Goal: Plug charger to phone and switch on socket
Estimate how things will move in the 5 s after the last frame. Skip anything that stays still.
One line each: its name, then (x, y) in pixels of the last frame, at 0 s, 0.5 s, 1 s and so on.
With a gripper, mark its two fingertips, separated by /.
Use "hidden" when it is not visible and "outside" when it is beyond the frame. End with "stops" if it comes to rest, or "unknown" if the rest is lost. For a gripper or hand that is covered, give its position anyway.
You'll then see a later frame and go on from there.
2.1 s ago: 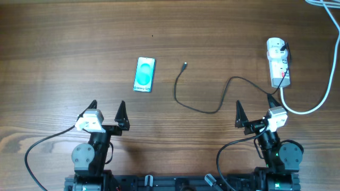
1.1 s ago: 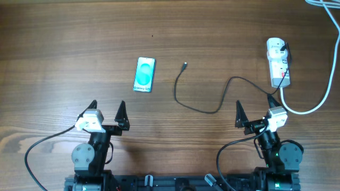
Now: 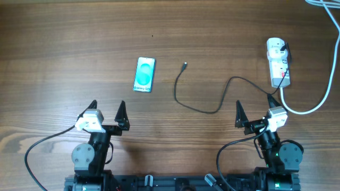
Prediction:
robot's left gripper: (96, 101)/(123, 102) (102, 97)/(129, 102) (102, 74)/(130, 78) (111, 58)/(139, 57) (125, 63)/(149, 62) (131, 71)/(154, 73) (133, 71)/(156, 73) (133, 74)/(155, 76) (134, 75)/(155, 77) (138, 76)/(156, 77) (138, 76)/(155, 77)

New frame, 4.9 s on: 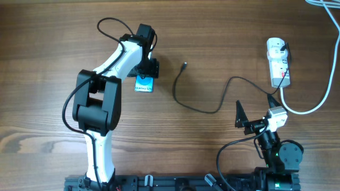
blue-screen smartphone: (145, 75) (145, 75) (144, 73) (144, 66) (153, 63) (162, 61) (170, 59) (174, 60) stops
robot's left gripper: (138, 76)/(155, 77) (138, 76)/(155, 77) (138, 74)/(155, 75) (136, 67)/(155, 66) (141, 62)/(157, 57) (155, 64)/(167, 54) (166, 66)/(175, 52) (171, 68)/(177, 49) stops

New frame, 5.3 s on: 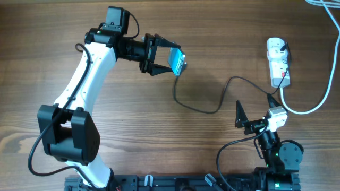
blue-screen smartphone: (176, 60) (168, 60) (160, 60) (147, 65) (148, 69) (155, 70) (159, 70) (161, 70) (161, 70) (169, 66) (173, 58)
robot's left gripper: (174, 68)/(179, 49) (174, 67)/(179, 48) (159, 67)/(167, 50) (138, 71)/(149, 57) (140, 75)/(151, 61) (149, 77)/(157, 62) (156, 77)/(163, 61) (157, 78)/(164, 62) (156, 78)/(164, 62) (155, 82)/(167, 58) (164, 65)/(181, 50)
robot's right gripper: (238, 101)/(267, 94) (238, 101)/(267, 94) (235, 101)/(259, 97) (224, 98)/(244, 93) (221, 68)/(235, 68) (181, 75)/(192, 78) (165, 72)/(174, 76) (161, 73)/(167, 75) (163, 72)/(163, 72) (169, 68)/(170, 68) (183, 59)/(183, 59)

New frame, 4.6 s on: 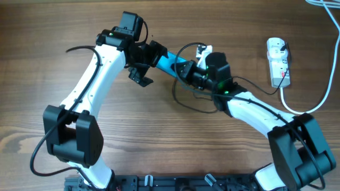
blue-screen smartphone: (171, 65) (174, 56) (176, 48) (178, 41) (176, 41) (174, 42) (159, 45) (140, 49) (121, 53) (117, 54) (117, 55)
robot's left gripper: (153, 81)/(167, 58) (169, 63)/(184, 48) (170, 53)/(179, 37) (172, 47)/(176, 38) (172, 45)/(175, 38) (173, 41)/(173, 40) (165, 42)/(165, 42) (129, 51)/(130, 51) (116, 53)/(117, 53) stops
robot's right gripper: (173, 66)/(173, 67) (184, 57)/(184, 58) (180, 50)/(180, 50) (180, 44)/(180, 45) (176, 45)/(176, 46) (177, 45)/(177, 45) (177, 37)/(173, 55) (184, 67)/(200, 78) (184, 68)/(198, 71) (177, 67)/(185, 69) (179, 69)/(186, 71)

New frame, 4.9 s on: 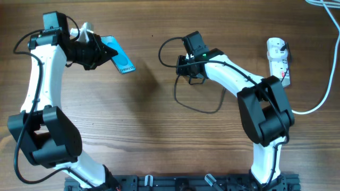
blue-screen smartphone: (117, 55) (118, 55) (118, 56) (118, 56) (118, 57) (118, 57) (118, 57) (123, 54) (130, 53) (143, 53) (153, 53)
black charger cable: (225, 91) (226, 92) (226, 93) (231, 99) (231, 102) (230, 103) (227, 101) (223, 97) (219, 105) (216, 109) (214, 108)
robot's left gripper: (117, 54)/(117, 54) (117, 55)/(117, 54) (117, 55)/(117, 55) (117, 55)/(117, 55) (117, 56)/(117, 56) (117, 56)/(117, 56) (117, 57)/(117, 56) (124, 53)/(124, 53) (130, 51)/(130, 51) (151, 52)/(151, 52) (152, 51)/(152, 51)
robot's right gripper: (179, 69)/(186, 70) (180, 67)/(185, 68) (183, 68)/(184, 68) (188, 79)/(188, 79) (187, 82)/(188, 82) (184, 84)/(188, 84) (182, 83)/(182, 83) (170, 78)/(170, 78) (169, 95)/(169, 95) (159, 104)/(159, 104) (161, 97)/(161, 97)

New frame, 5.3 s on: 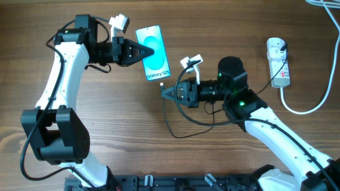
robot's left gripper: (152, 51)/(152, 51) (156, 53)/(156, 53) (156, 53)/(156, 53) (156, 53)/(156, 53) (156, 53)/(156, 53) (156, 52)/(156, 52) (156, 52)/(156, 52) (154, 51)/(154, 51) (155, 52)/(155, 52) (155, 52)/(155, 52) (159, 53)/(159, 53)

